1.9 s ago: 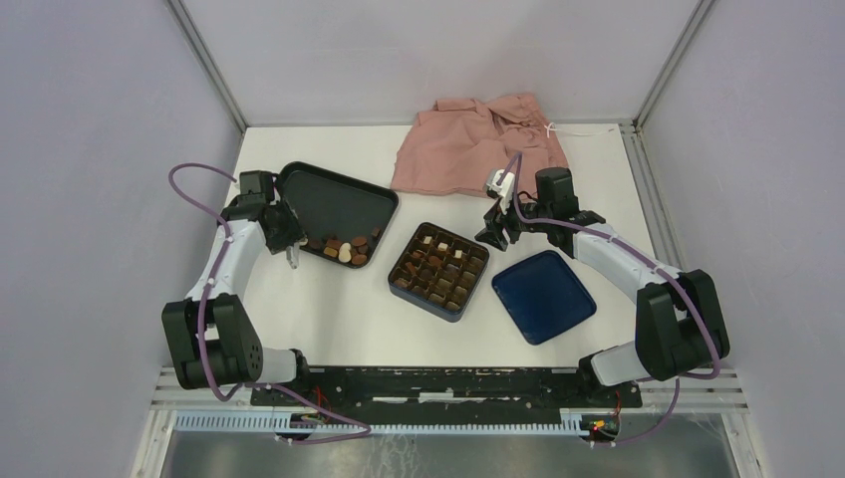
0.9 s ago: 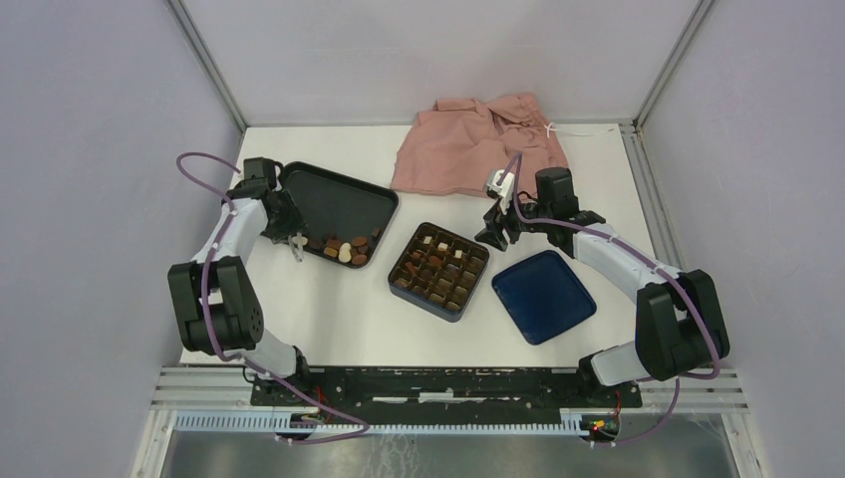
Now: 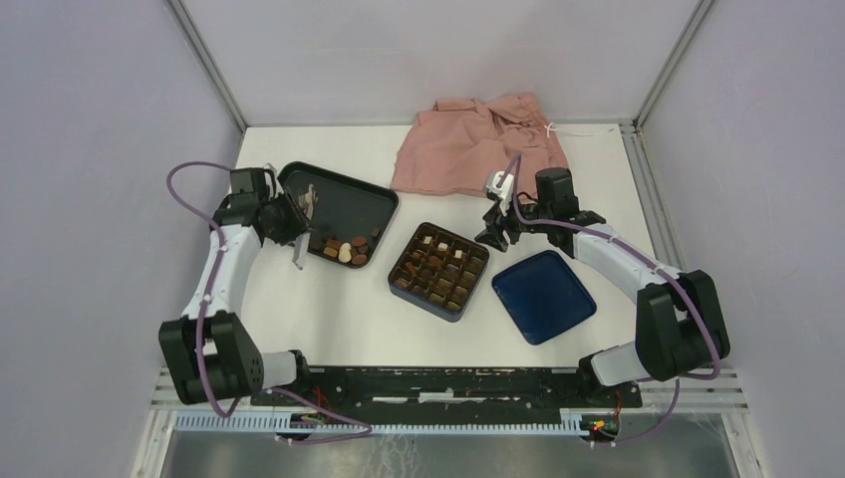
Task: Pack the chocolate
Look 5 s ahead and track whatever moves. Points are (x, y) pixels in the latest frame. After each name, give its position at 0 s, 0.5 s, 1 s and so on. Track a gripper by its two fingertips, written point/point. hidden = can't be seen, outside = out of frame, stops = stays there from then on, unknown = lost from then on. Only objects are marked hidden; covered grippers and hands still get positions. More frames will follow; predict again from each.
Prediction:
metal tongs with white handle: (304, 228) (353, 244) (376, 254) (381, 259) (385, 261) (396, 275) (393, 283) (389, 284) (389, 284) (386, 288) (388, 299)
blue compartmented chocolate box: (438, 271) (438, 271) (438, 271) (442, 267) (451, 259) (452, 257) (448, 263) (444, 265) (443, 261) (439, 263) (433, 269)
white square chocolate: (308, 199) (380, 202) (411, 208) (417, 213) (425, 214) (442, 232) (438, 239) (433, 239) (432, 238) (429, 244) (427, 263)
robot's left gripper: (306, 233)/(315, 228) (355, 242)/(362, 241) (380, 261)/(387, 262) (382, 264)/(389, 265) (388, 266)/(395, 268) (400, 280)/(406, 284) (396, 285)/(402, 289) (391, 286)/(398, 289) (391, 281)/(398, 285) (388, 290)/(395, 293) (389, 301)/(397, 302)
robot's right gripper: (476, 238)/(483, 218) (475, 244)/(482, 221) (475, 250)/(479, 237) (477, 241)/(477, 241) (484, 222)/(484, 222) (485, 224)/(485, 224) (480, 231)/(480, 231) (476, 231)/(476, 231) (475, 225)/(475, 225) (472, 228)/(472, 228) (466, 237)/(466, 237)

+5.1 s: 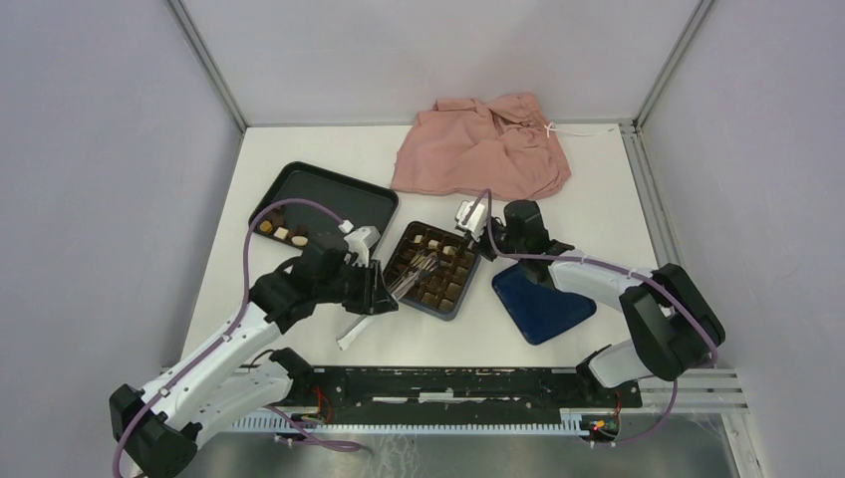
metal tongs with white handle: (388, 301) (391, 301) (395, 305) (397, 299) (390, 282) (350, 264) (346, 258) (352, 250) (353, 248) (351, 249) (349, 241)
white square chocolate: (426, 265) (425, 268) (432, 275) (435, 280) stops
small dark chocolate: hidden hidden hidden hidden hidden (375, 232) (375, 232) (375, 232) (375, 232) (374, 232) (372, 214)
robot's left gripper: (389, 304)/(397, 305) (392, 304)/(401, 306) (396, 308)/(405, 311) (396, 303)/(409, 306) (393, 285)/(403, 287) (336, 256)/(348, 254) (343, 265)/(355, 263) (353, 253)/(364, 252) (353, 253)/(363, 251) (354, 255)/(361, 254) (351, 245)/(359, 245)
robot's right gripper: (464, 237)/(464, 237) (462, 236)/(463, 233) (462, 241)/(468, 228) (465, 237)/(472, 221) stops

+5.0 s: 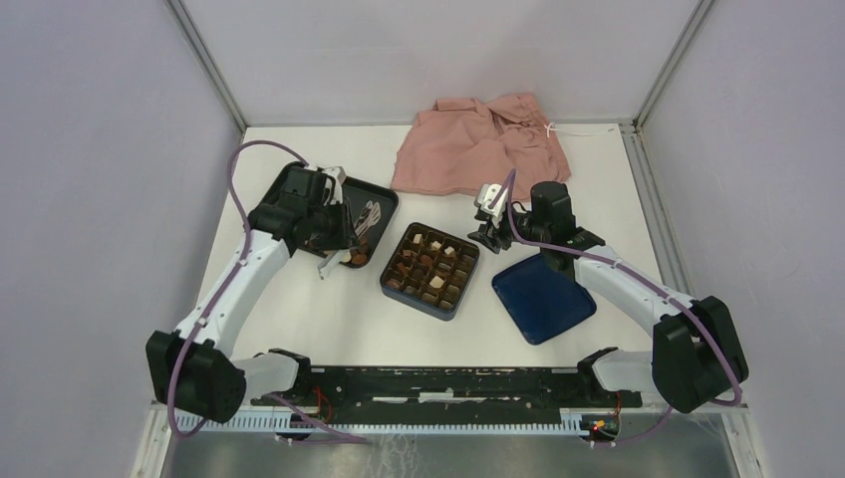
metal tongs with white handle: (349, 240) (370, 277) (387, 308) (387, 308) (388, 304) (382, 290) (353, 254) (338, 253) (333, 247) (335, 257) (338, 265)
small dark chocolate: (372, 213) (404, 253) (430, 285) (425, 286) (428, 289) stops
robot's left gripper: (351, 245)/(359, 244) (380, 285)/(387, 286) (390, 315)/(397, 317) (389, 312)/(397, 315) (388, 310)/(399, 312) (388, 296)/(397, 298) (347, 255)/(356, 253) (338, 256)/(350, 255) (332, 251)/(345, 249) (334, 261)/(347, 258) (338, 272)/(351, 269)

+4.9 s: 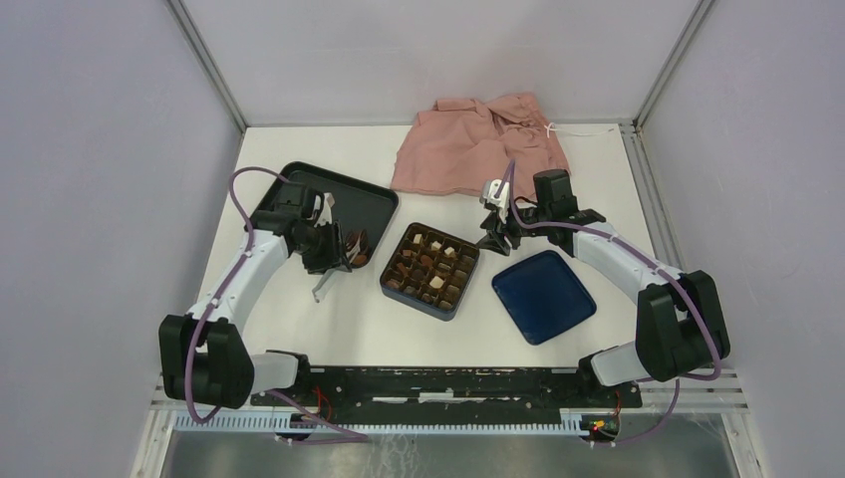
metal tongs with white handle: (338, 265) (338, 265) (348, 265) (374, 268) (399, 270) (424, 274) (432, 275) (434, 275) (412, 267) (381, 258) (351, 248)
round brown chocolate: (354, 239) (352, 238) (366, 238) (405, 238) (444, 238) (463, 246) (467, 250) stops
robot's left gripper: (338, 272)/(350, 269) (339, 269)/(350, 266) (340, 268)/(350, 265) (344, 254)/(353, 251) (389, 265)/(396, 266) (426, 279)/(435, 281) (430, 279)/(440, 281) (432, 278)/(442, 281) (431, 276)/(442, 279) (422, 267)/(434, 270) (354, 240)/(367, 238)
robot's right gripper: (477, 244)/(481, 227) (477, 245)/(481, 227) (478, 246)/(481, 228) (480, 244)/(483, 227) (494, 226)/(501, 209) stops

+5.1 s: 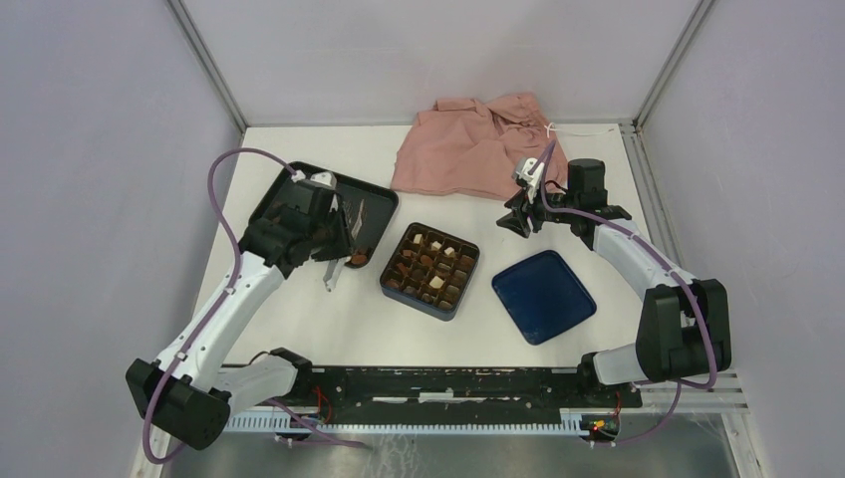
metal tongs with white handle: (343, 246) (322, 257) (320, 252) (321, 251) (322, 250) (332, 241) (371, 241) (416, 274) (423, 280) stops
brown chocolate piece: hidden hidden (331, 242) (333, 240) (334, 238) (348, 217) (407, 207) (457, 249) (462, 258) stops
robot's left gripper: (342, 249)/(356, 247) (317, 264)/(333, 260) (315, 260)/(331, 255) (315, 260)/(331, 256) (320, 257)/(333, 253) (328, 245)/(340, 242) (375, 246)/(385, 246) (414, 278)/(425, 281) (420, 282)/(432, 286) stops

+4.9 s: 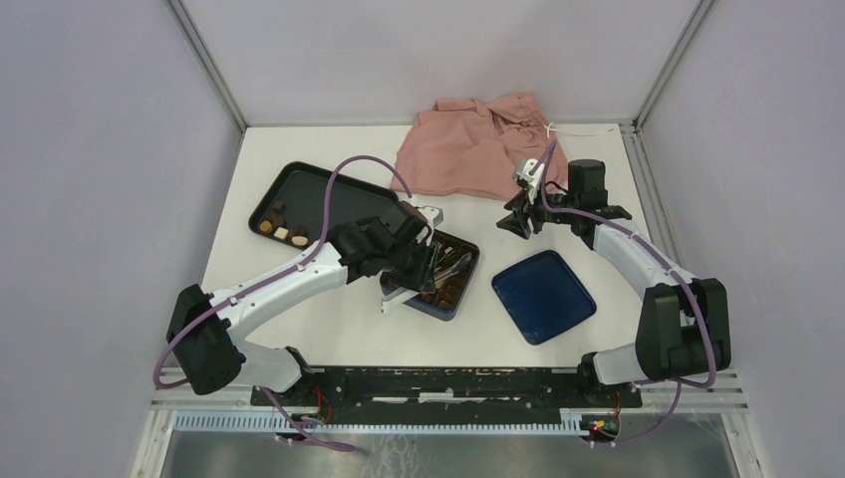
metal tongs with white handle: (426, 281) (426, 281) (426, 281) (426, 281) (426, 278) (394, 256) (330, 232) (306, 236) (307, 241) stops
robot's left gripper: (422, 285)/(434, 289) (422, 285)/(434, 289) (422, 285)/(434, 289) (422, 285)/(435, 290) (421, 284)/(435, 289) (395, 262)/(409, 264) (324, 236)/(338, 233) (300, 244)/(315, 241) (297, 248)/(312, 246) stops

